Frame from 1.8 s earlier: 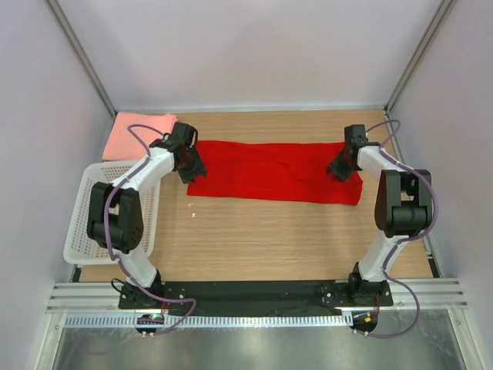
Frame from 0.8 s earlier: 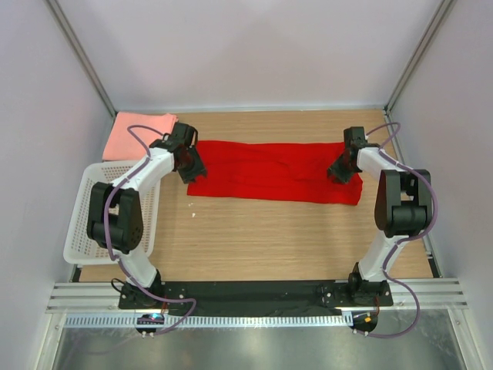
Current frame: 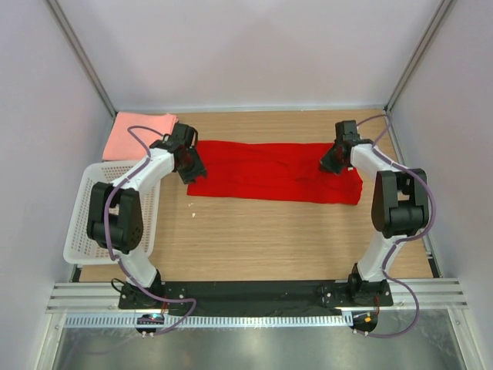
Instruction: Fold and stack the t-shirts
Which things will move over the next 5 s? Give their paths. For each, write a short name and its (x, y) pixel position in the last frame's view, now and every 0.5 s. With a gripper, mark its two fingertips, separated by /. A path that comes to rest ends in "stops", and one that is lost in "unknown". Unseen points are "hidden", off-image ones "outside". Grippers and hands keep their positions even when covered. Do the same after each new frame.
red t-shirt: (275, 172) (275, 172) (275, 172) (275, 172) (279, 168) (283, 165) (287, 160) (287, 160) (288, 163) stops
robot's left gripper: (197, 181)/(205, 177) (197, 181)/(205, 177) (196, 181)/(204, 176) (198, 191)/(206, 187) (189, 202)/(197, 199) (195, 198)/(205, 195) (222, 202)/(232, 201) (229, 208)/(237, 208) (227, 221)/(236, 219) (224, 200)/(234, 198) (220, 210)/(229, 210)
robot's right gripper: (321, 169)/(321, 169) (310, 150)/(310, 150) (295, 143)/(298, 146) (332, 165)/(339, 171) (348, 194)/(353, 199) (358, 163)/(363, 167) (358, 142)/(365, 147) (355, 149)/(362, 155) (326, 156)/(333, 161) (303, 163)/(309, 167) (330, 149)/(335, 153)

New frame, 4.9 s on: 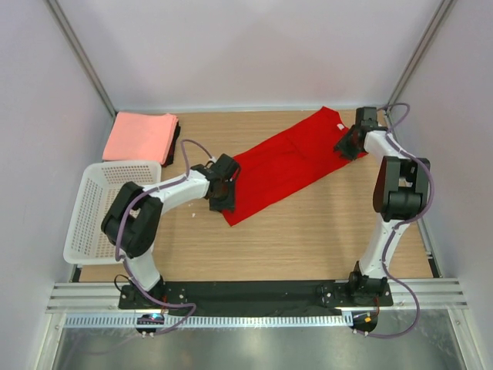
robot's left gripper: (223, 211)/(232, 210) (218, 199)/(227, 198) (215, 202)/(223, 201) (216, 202)/(220, 201) (220, 201)/(220, 201) (220, 201)/(220, 201) (220, 201)/(220, 201) (218, 202)/(219, 201) (224, 197)/(232, 196) (229, 218)/(234, 218) (258, 242)/(264, 242)
robot's right gripper: (334, 152)/(339, 156) (310, 146)/(315, 149) (307, 159)/(312, 162) (303, 162)/(307, 164) (306, 162)/(306, 162) (304, 159)/(304, 159) (305, 153)/(305, 153) (302, 154)/(303, 155) (321, 152)/(326, 156) (344, 157)/(348, 161) (354, 148)/(360, 151)

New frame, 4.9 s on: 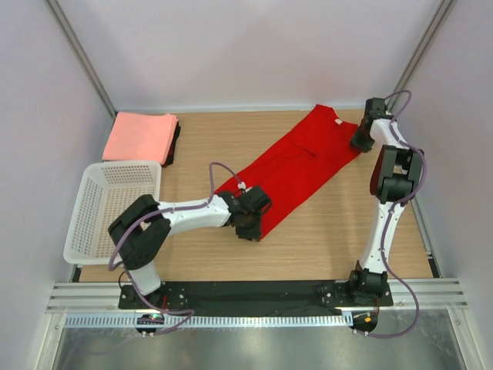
robot's left gripper: (253, 239)/(258, 239) (237, 201)/(243, 201) (234, 206)/(241, 208) (236, 205)/(242, 207) (236, 205)/(243, 207) (234, 203)/(240, 204) (239, 203)/(245, 204) (242, 203)/(242, 203) (239, 203)/(239, 203) (238, 204)/(238, 204) (235, 210)/(241, 211)
robot's right gripper: (354, 148)/(359, 151) (334, 147)/(339, 152) (296, 151)/(300, 154) (296, 153)/(300, 156) (297, 153)/(300, 156) (298, 155)/(299, 156) (299, 155)/(299, 155) (300, 155)/(300, 155) (301, 154)/(302, 154) (302, 150)/(302, 150) (301, 155)/(301, 155)

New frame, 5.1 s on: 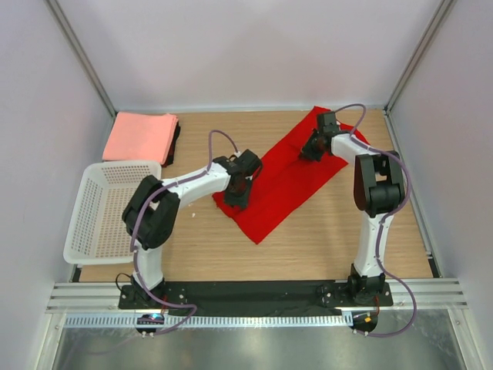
red t-shirt: (291, 173) (291, 173) (290, 175) (289, 177) (289, 177) (289, 177) (289, 177) (289, 178) (287, 186) (288, 190) (289, 190)
robot's left gripper: (235, 207)/(242, 208) (234, 203)/(238, 204) (231, 215)/(233, 215) (230, 215)/(237, 215) (210, 206)/(218, 205) (212, 223)/(212, 223) (211, 197)/(222, 196) (220, 202)/(220, 202) (222, 226)/(223, 226) (219, 222)/(228, 221) (243, 221)/(250, 223)
robot's right gripper: (301, 157)/(301, 157) (302, 159)/(302, 159) (303, 159)/(303, 159) (297, 149)/(303, 153) (298, 147)/(308, 152) (309, 155)/(318, 160) (323, 155)/(332, 162) (324, 156)/(332, 162) (333, 155)/(341, 162) (340, 155)/(346, 163) (347, 143)/(348, 143)

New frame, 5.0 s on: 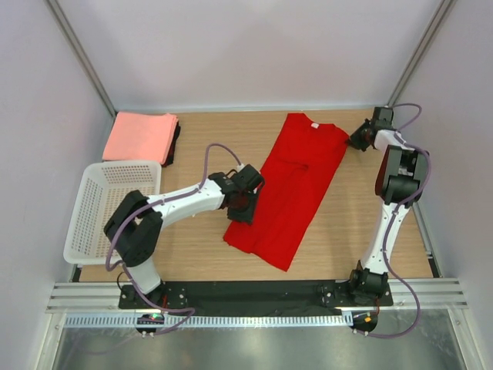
red t-shirt: (289, 190) (297, 182) stops
robot's left gripper: (243, 221)/(250, 223) (236, 208)/(246, 208) (233, 214)/(240, 213) (235, 218)/(242, 216) (236, 218)/(242, 217) (235, 218)/(242, 217) (236, 219)/(242, 217) (239, 218)/(246, 216) (249, 211)/(256, 209) (258, 208)/(258, 208) (252, 207)/(252, 207)
robot's right gripper: (347, 143)/(348, 143) (345, 134)/(352, 141) (318, 165)/(324, 169) (277, 208)/(283, 209) (271, 220)/(278, 221) (276, 225)/(276, 225) (279, 224)/(279, 224) (282, 229)/(282, 229) (282, 229)/(282, 229) stops

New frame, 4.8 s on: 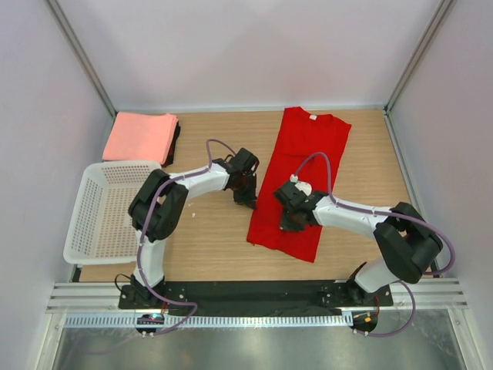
robot's left gripper: (254, 208)/(254, 208) (245, 209)/(250, 209) (246, 226)/(250, 225) (237, 229)/(241, 229) (254, 224)/(254, 224) (252, 233)/(252, 233) (245, 230)/(253, 230) (242, 238)/(248, 238) (246, 241)/(246, 241) (248, 243)/(248, 243) (258, 230)/(258, 230)
robot's right gripper: (285, 229)/(285, 229) (282, 229)/(286, 230) (273, 230)/(275, 230) (278, 238)/(280, 238) (279, 239)/(280, 239) (283, 240)/(284, 240) (291, 235)/(301, 237) (312, 257)/(323, 262) (314, 260)/(315, 261) (318, 260)/(318, 260) (317, 243)/(317, 243)

